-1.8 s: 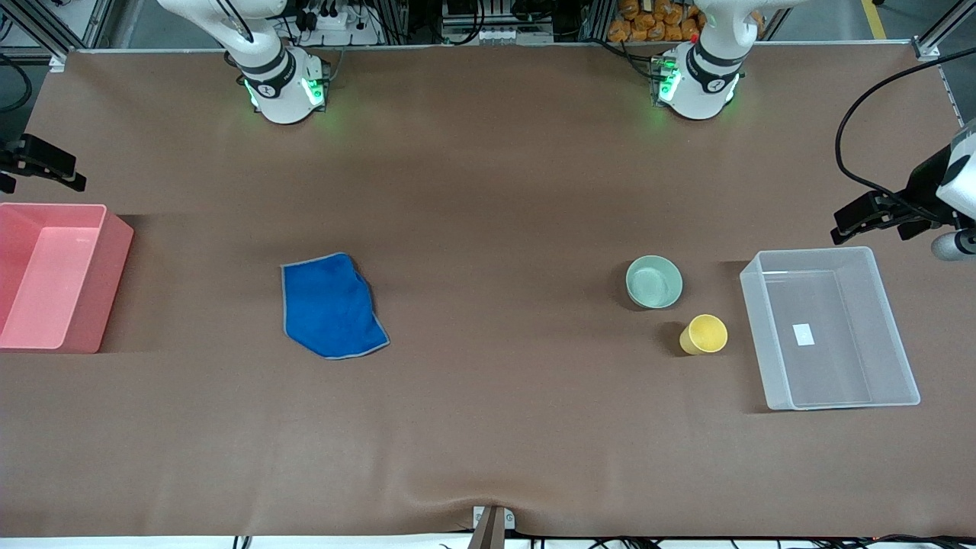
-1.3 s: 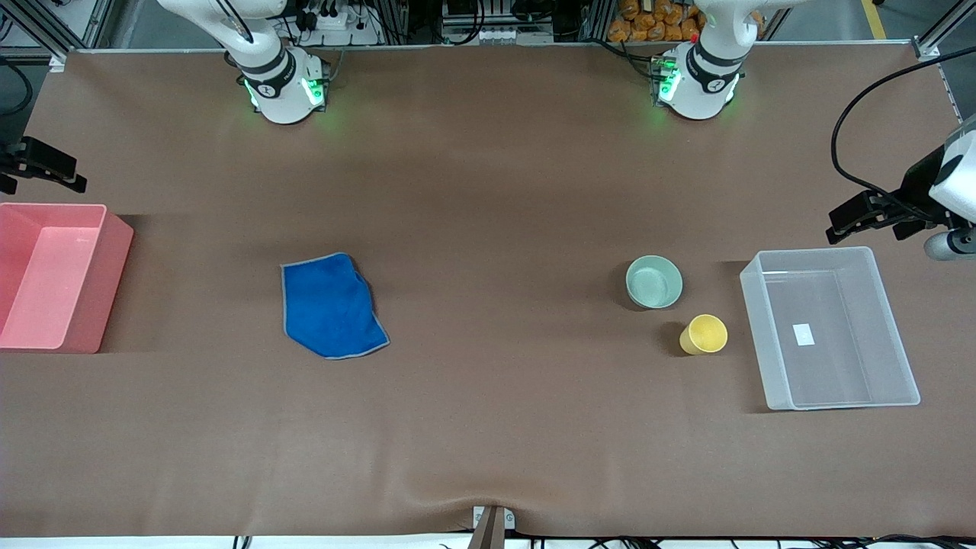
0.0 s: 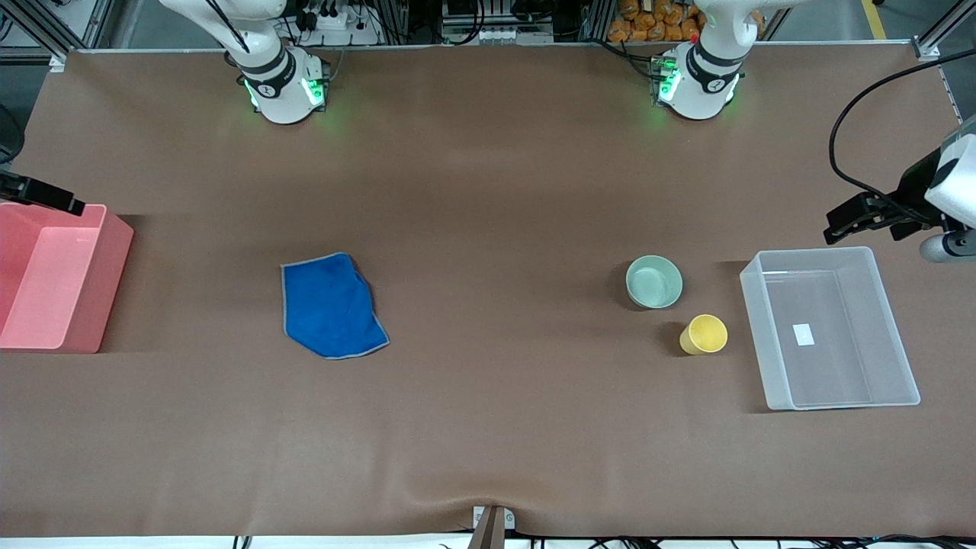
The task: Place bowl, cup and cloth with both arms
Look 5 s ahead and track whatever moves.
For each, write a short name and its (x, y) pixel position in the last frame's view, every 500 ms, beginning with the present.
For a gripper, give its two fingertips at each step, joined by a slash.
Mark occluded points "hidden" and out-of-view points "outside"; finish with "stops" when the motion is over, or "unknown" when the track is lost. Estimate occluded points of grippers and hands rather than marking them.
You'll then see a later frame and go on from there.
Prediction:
yellow cup: (703, 334) (703, 334) (703, 334) (703, 334) (703, 334) (703, 334) (701, 335) (736, 339) (792, 345) (842, 351) (828, 354)
robot's left gripper: (829, 239)/(889, 235) (799, 286)/(854, 282) (757, 327)/(806, 325) (714, 348)/(760, 348) (710, 348)/(749, 348) (704, 345)/(738, 344) (705, 339)/(723, 339) (724, 346)/(725, 346) (806, 346)/(807, 345) (862, 351)/(863, 351) (839, 355)/(840, 355)
robot's right gripper: (24, 197)/(80, 209) (29, 201)/(79, 220) (50, 207)/(93, 228) (105, 206)/(140, 228) (170, 236)/(204, 258) (229, 254)/(261, 275) (261, 269)/(288, 293) (272, 266)/(299, 290) (279, 261)/(304, 284) (293, 271)/(297, 276) (291, 278)/(291, 278)

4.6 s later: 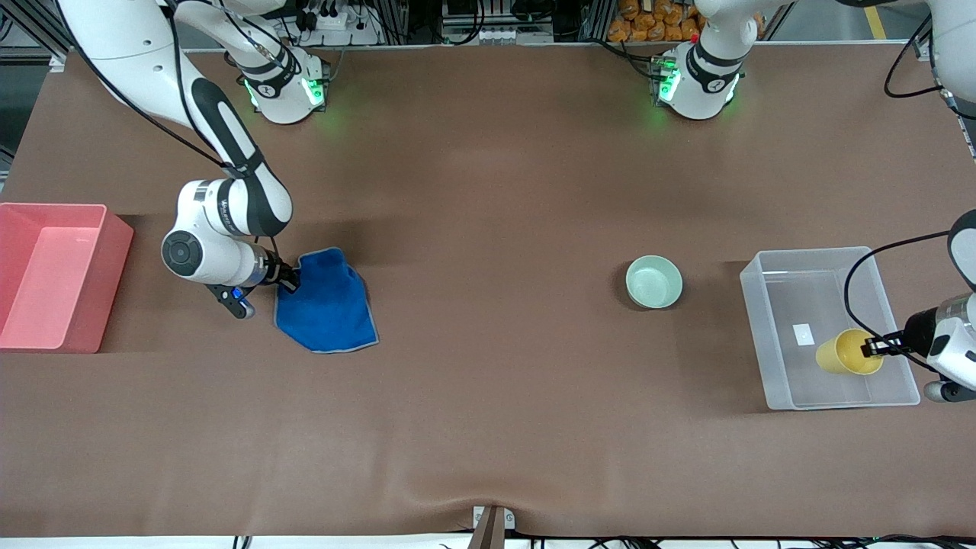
blue cloth: (325, 303) (322, 305) (289, 299) (234, 286) (189, 264) (148, 239) (109, 217) (73, 199) (41, 185) (30, 187) (23, 199)
yellow cup: (849, 352) (824, 355) (815, 357) (811, 365) stops
robot's left gripper: (865, 352)/(867, 352) (837, 355)/(838, 354) (830, 357)/(832, 357) (822, 364)/(824, 363) (816, 372)/(823, 371) (814, 370)/(851, 364) (838, 351)/(884, 345) (765, 346)/(809, 340) (712, 332)/(754, 326) (666, 317)/(706, 312) (661, 291)/(698, 286)
robot's right gripper: (294, 273)/(296, 274) (288, 278)/(289, 278) (251, 274)/(251, 274) (195, 265)/(195, 266) (132, 242)/(132, 242) (97, 208)/(97, 209) (61, 186)/(61, 186) (1, 148)/(2, 148) outside outside outside

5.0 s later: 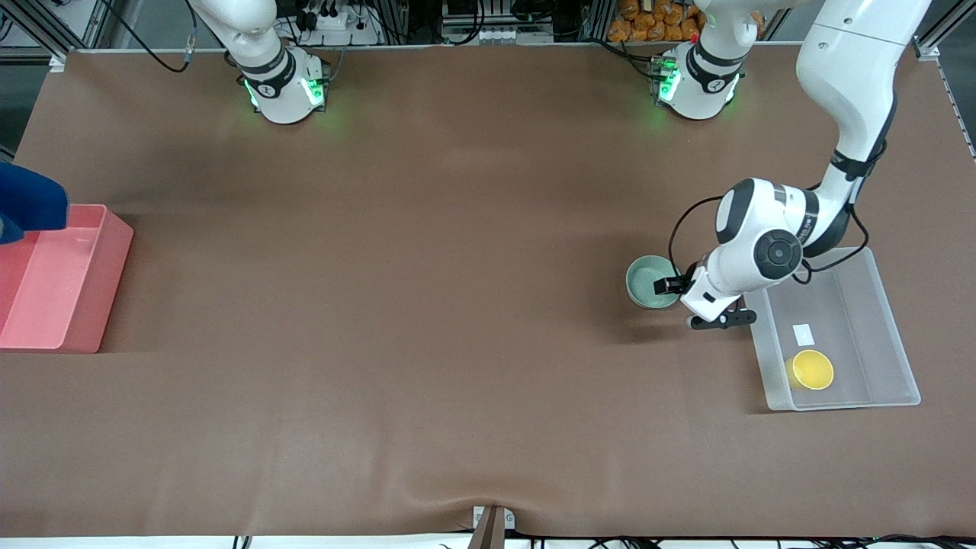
blue cloth: (23, 200) (39, 217) (39, 234) (49, 244) (53, 258) (53, 264) (54, 269) (58, 276) stops
pale green bowl: (654, 282) (654, 282) (666, 297) (717, 314) (800, 306) (826, 301) (820, 303) (812, 305) stops
robot's left gripper: (660, 290)/(696, 286) (665, 284)/(680, 283) (684, 295)/(685, 294) (737, 309)/(739, 309) (830, 306)/(831, 306) (852, 297)/(854, 297) (850, 301)/(851, 300) (834, 303)/(835, 303) (829, 302)/(831, 301) (818, 306)/(846, 305) (829, 308)/(870, 308)
robot's right gripper: outside outside outside outside outside outside/(5, 266) outside outside/(5, 267) outside/(36, 266) (32, 298)/(75, 266) (68, 264)/(118, 247)

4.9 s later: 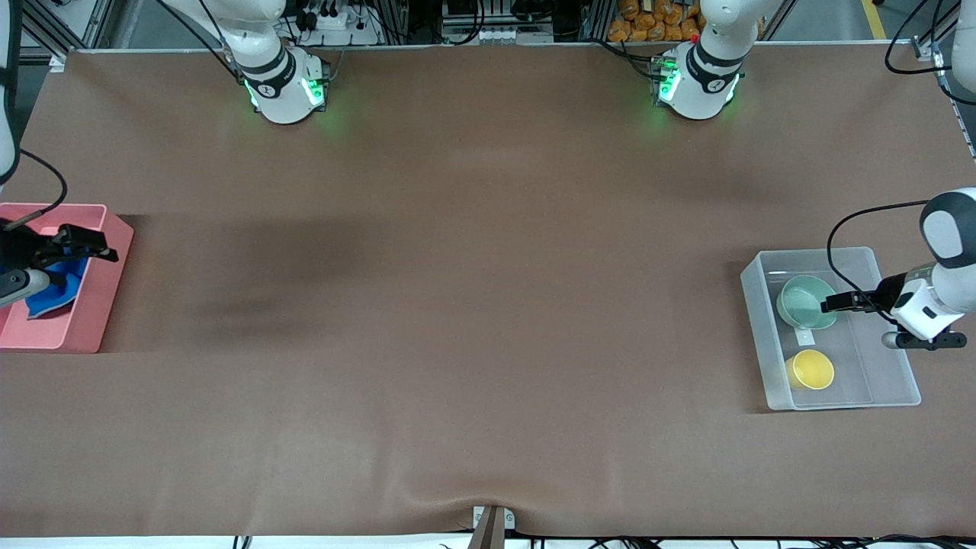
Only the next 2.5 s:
robot's left gripper: (825, 309)/(864, 308) (837, 307)/(881, 308) (828, 298)/(878, 294) (821, 267)/(876, 263) (824, 233)/(882, 225) (853, 226)/(914, 221)
robot's right gripper: (66, 278)/(114, 257) (50, 221)/(104, 215) (58, 172)/(114, 170) (60, 175)/(119, 174) (53, 185)/(119, 185) (49, 183)/(113, 184)

